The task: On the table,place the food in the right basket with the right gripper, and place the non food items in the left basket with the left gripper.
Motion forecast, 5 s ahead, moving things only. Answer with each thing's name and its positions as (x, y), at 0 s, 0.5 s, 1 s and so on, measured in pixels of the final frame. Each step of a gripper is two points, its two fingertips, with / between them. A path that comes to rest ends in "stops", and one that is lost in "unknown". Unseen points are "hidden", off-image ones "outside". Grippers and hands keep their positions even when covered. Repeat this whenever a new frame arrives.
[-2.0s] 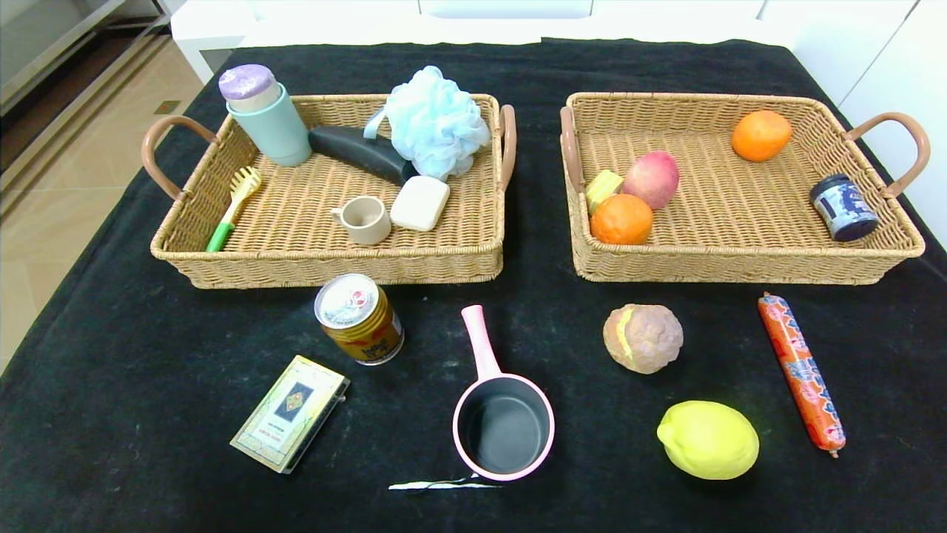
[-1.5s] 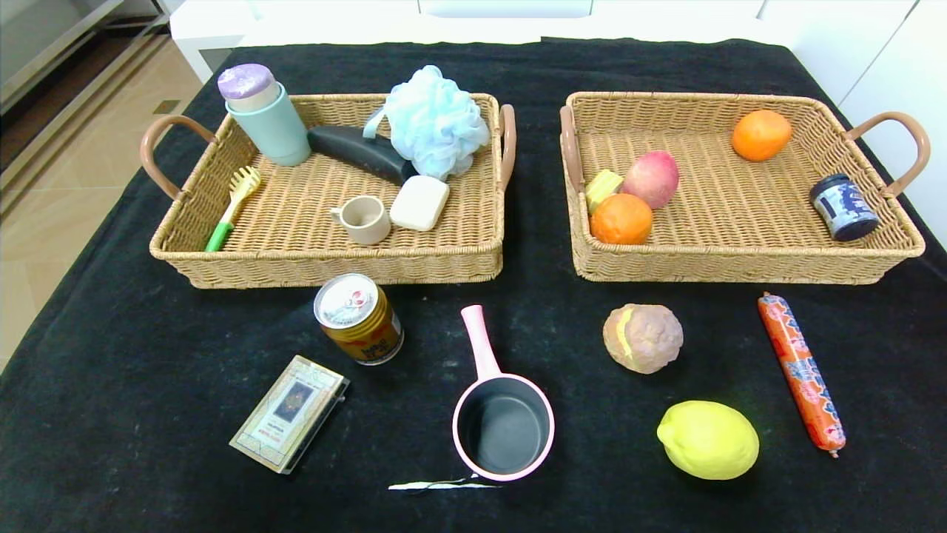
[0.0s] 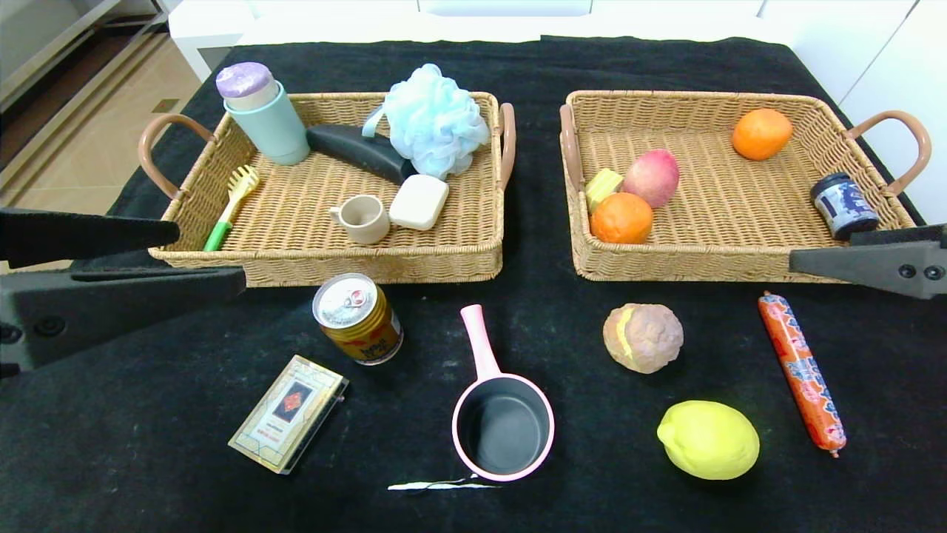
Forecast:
round bread bun: (644, 338) (644, 338) (644, 338) (644, 338) (644, 338) (644, 338) (644, 338) (645, 338) (646, 336) (639, 331) (636, 317)
left gripper: (244, 278)/(179, 231) (252, 286)/(184, 235) (257, 288)/(189, 237) (263, 290)/(194, 238) (268, 293)/(198, 240) stops
right gripper: (790, 261)/(849, 237) (736, 275)/(798, 250) (689, 291)/(755, 265) (644, 307)/(716, 279) (621, 322)/(691, 288) (601, 337)/(667, 297) (599, 340)/(659, 306) (608, 342)/(654, 314) (611, 341)/(653, 314) (603, 335)/(651, 307) (599, 319)/(651, 292)

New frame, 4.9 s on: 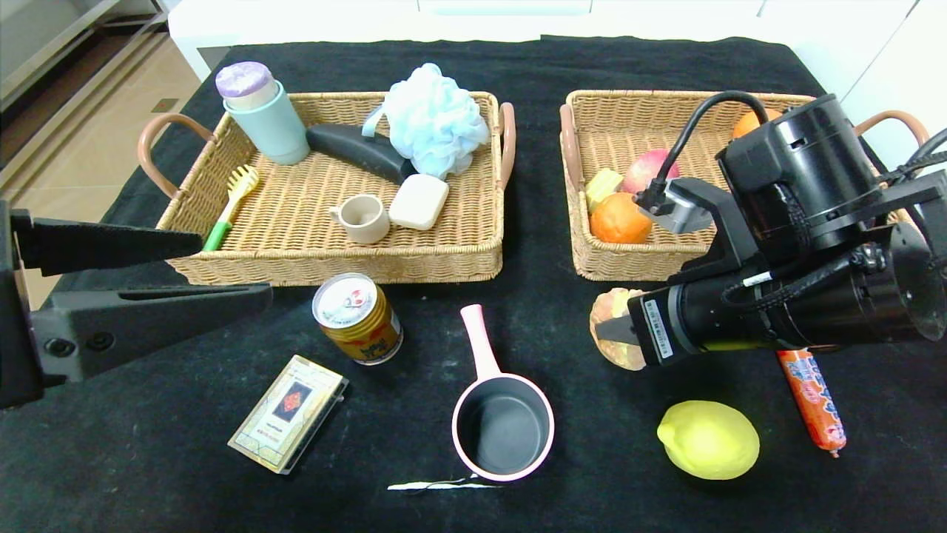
round bread bun: (633, 327) (656, 248) (680, 184) (708, 148) (721, 141) (722, 163) (724, 186) (732, 210) (740, 222) stops
right gripper: (596, 330)/(648, 302) (619, 248)/(669, 227) (644, 182)/(692, 167) (674, 143)/(717, 133) (687, 138)/(727, 127) (683, 139)/(731, 126) (680, 141)/(736, 125) (681, 137)/(742, 121) (709, 141)/(769, 125) (783, 186)/(843, 158) (811, 287)/(874, 253)

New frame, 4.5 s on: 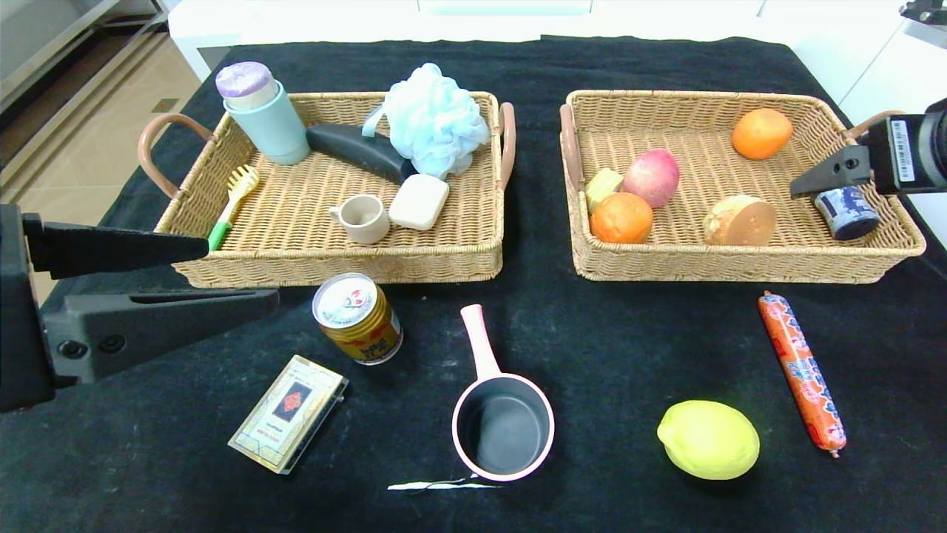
red wrapped sausage: (802, 373) (802, 373) (802, 373) (802, 373) (802, 373) (801, 372) (800, 374) (808, 375) (819, 338) (820, 249) (809, 162)
right gripper: (789, 190)/(848, 160) (812, 294)/(876, 260) (780, 342)/(842, 306) (751, 363)/(815, 326) (749, 368)/(809, 336) (766, 366)/(802, 346) (774, 367)/(800, 352) (780, 367)/(808, 353) (789, 330)/(819, 317) (792, 245)/(821, 233) (782, 161)/(811, 151)

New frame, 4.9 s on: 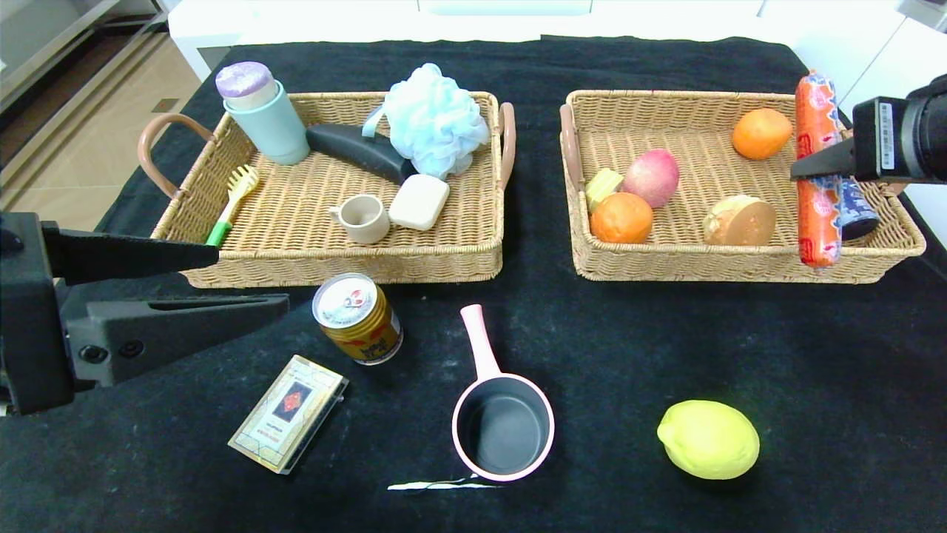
red wrapped sausage: (818, 170) (754, 108) (725, 92) (706, 117) (684, 161) (688, 164) stops
right gripper: (790, 169)/(820, 158) (732, 110)/(760, 103) (704, 96)/(731, 90) (686, 120)/(714, 112) (675, 118)/(731, 110) (682, 134)/(740, 118) (689, 150)/(749, 126) (740, 212)/(802, 166) (758, 293)/(806, 231) (748, 380)/(786, 298) (734, 450)/(762, 351)

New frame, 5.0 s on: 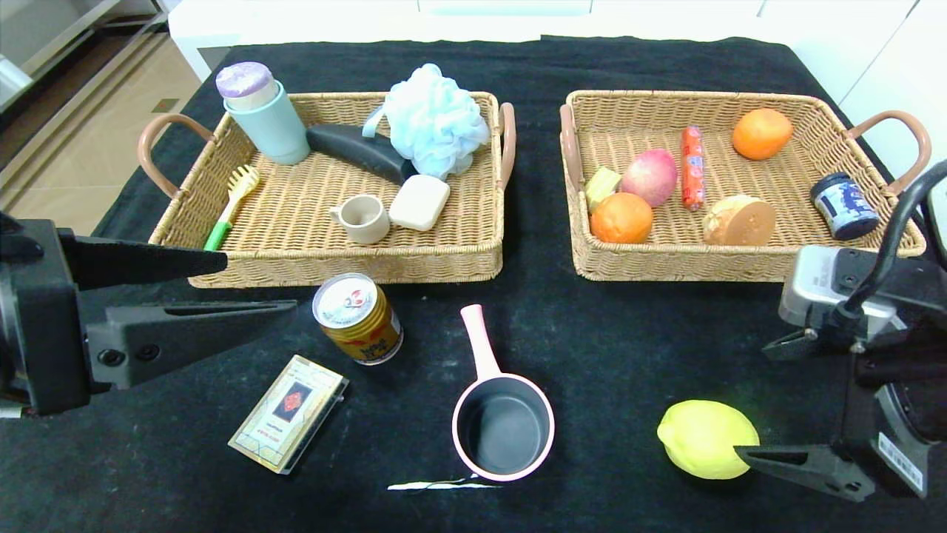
yellow lemon: (709, 440) (709, 440) (709, 440) (709, 440) (709, 440) (709, 439) (709, 438) (712, 424) (723, 364) (752, 267) (765, 188)
right gripper: (734, 450)/(762, 351) (713, 475)/(740, 370) (694, 481)/(716, 379) (677, 477)/(700, 382) (670, 480)/(692, 387) (672, 477)/(692, 398) (674, 472)/(691, 404) (675, 457)/(693, 389) (678, 396)/(704, 329) (702, 297)/(736, 242) (713, 205)/(758, 167)

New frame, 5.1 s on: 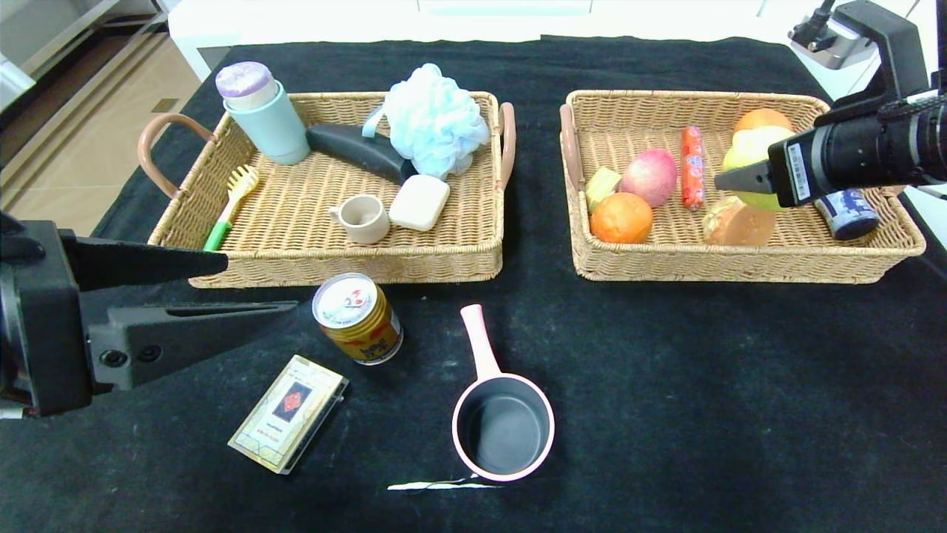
yellow lemon: (767, 167) (745, 155) (726, 149) (760, 179) (816, 217) (822, 220) (828, 223) stops
left gripper: (299, 306)/(229, 262) (300, 306)/(229, 262) (300, 306)/(229, 262) (299, 306)/(228, 262) (299, 307)/(228, 262) (300, 308)/(229, 263) (301, 309)/(230, 264) (300, 316)/(228, 269) (295, 330)/(221, 276) (274, 375)/(198, 309) (244, 429)/(167, 354)
right gripper: (715, 181)/(764, 148) (696, 160)/(746, 136) (683, 149)/(738, 127) (679, 149)/(741, 124) (689, 160)/(752, 138) (717, 194)/(778, 171) (744, 228)/(804, 204) (763, 261)/(820, 234) (770, 293)/(824, 259) (774, 315)/(826, 276) (771, 315)/(823, 277)

